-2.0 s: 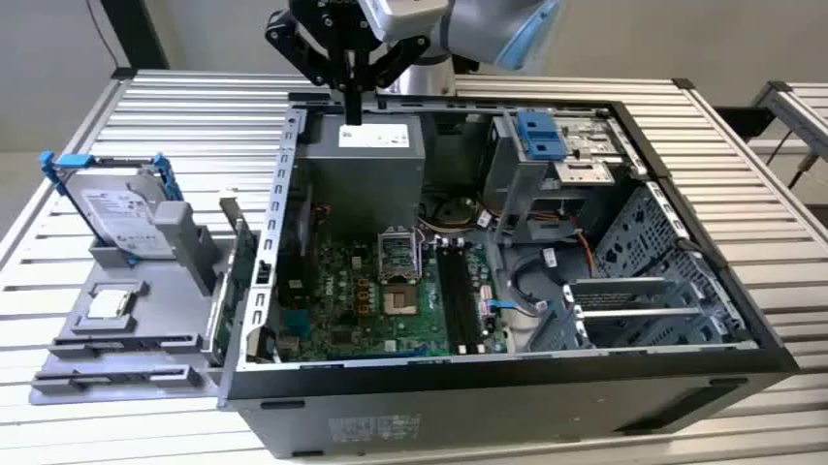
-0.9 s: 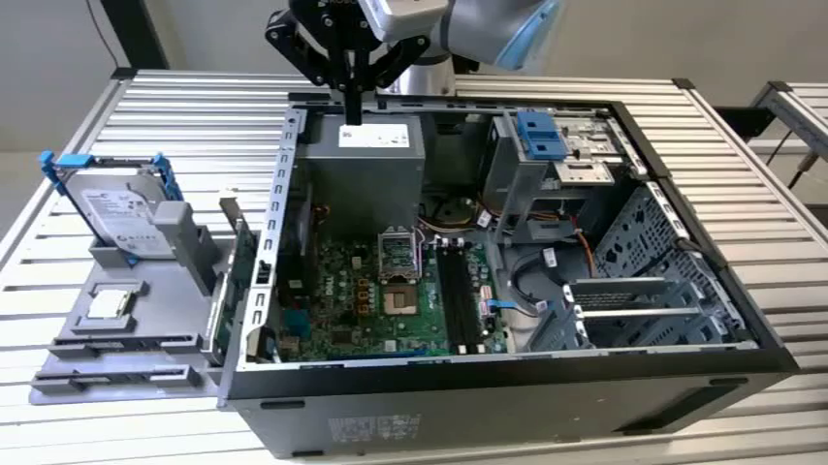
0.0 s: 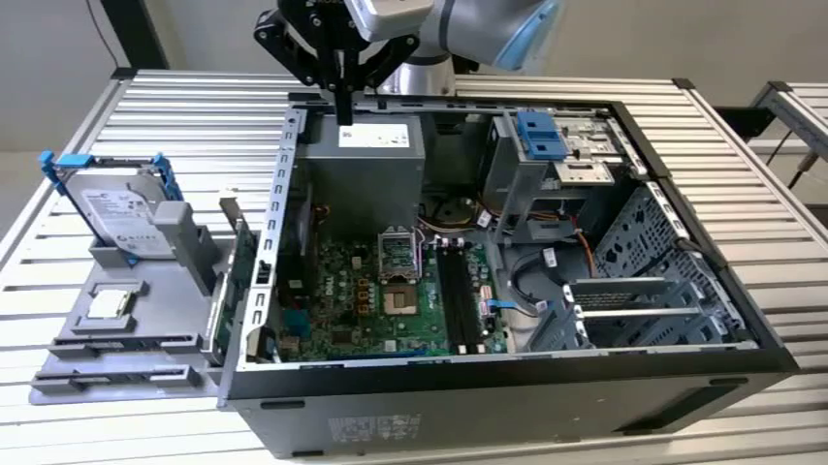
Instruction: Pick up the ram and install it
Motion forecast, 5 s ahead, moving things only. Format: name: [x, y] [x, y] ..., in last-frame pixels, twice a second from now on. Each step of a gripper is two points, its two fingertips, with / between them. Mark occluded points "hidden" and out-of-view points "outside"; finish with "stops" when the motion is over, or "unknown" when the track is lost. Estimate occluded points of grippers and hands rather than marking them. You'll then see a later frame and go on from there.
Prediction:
gripper: [346, 118]/[346, 118] [345, 118]/[345, 118] [340, 118]/[340, 118] [330, 118]/[330, 118] [319, 118]/[319, 118] [306, 118]/[306, 118] [292, 118]/[292, 118] [280, 118]/[280, 118] [268, 118]/[268, 118] [259, 118]/[259, 118] [246, 118]/[246, 118]

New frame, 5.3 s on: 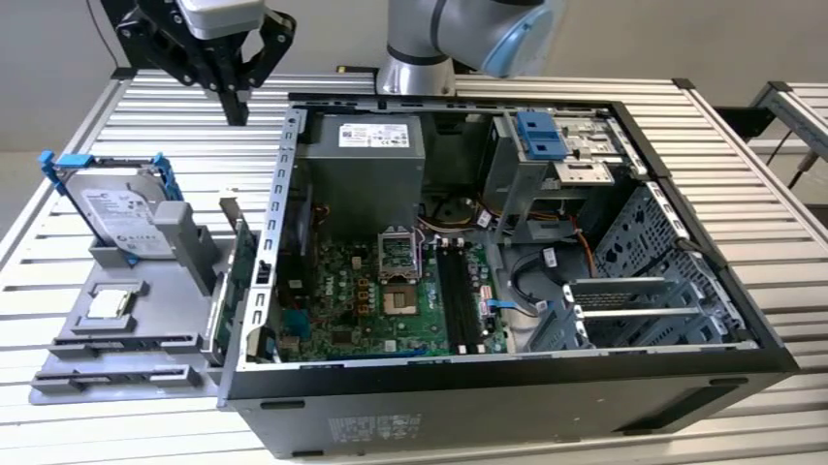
gripper: [240, 118]/[240, 118] [229, 118]/[229, 118] [219, 118]/[219, 118] [209, 118]/[209, 118] [198, 118]/[198, 118] [182, 118]/[182, 118] [162, 118]/[162, 118] [142, 118]/[142, 118] [122, 118]/[122, 118] [102, 118]/[102, 118] [82, 119]/[82, 119]

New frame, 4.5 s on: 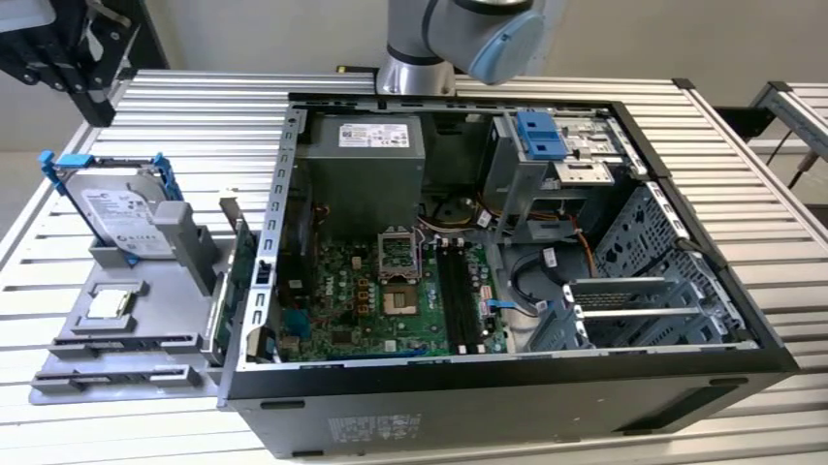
gripper: [102, 118]/[102, 118] [82, 119]/[82, 119] [63, 119]/[63, 119] [49, 119]/[49, 119] [40, 119]/[40, 119] [39, 126]/[39, 126] [30, 141]/[30, 141] [19, 158]/[19, 158] [10, 175]/[10, 175] [0, 194]/[0, 194] outside

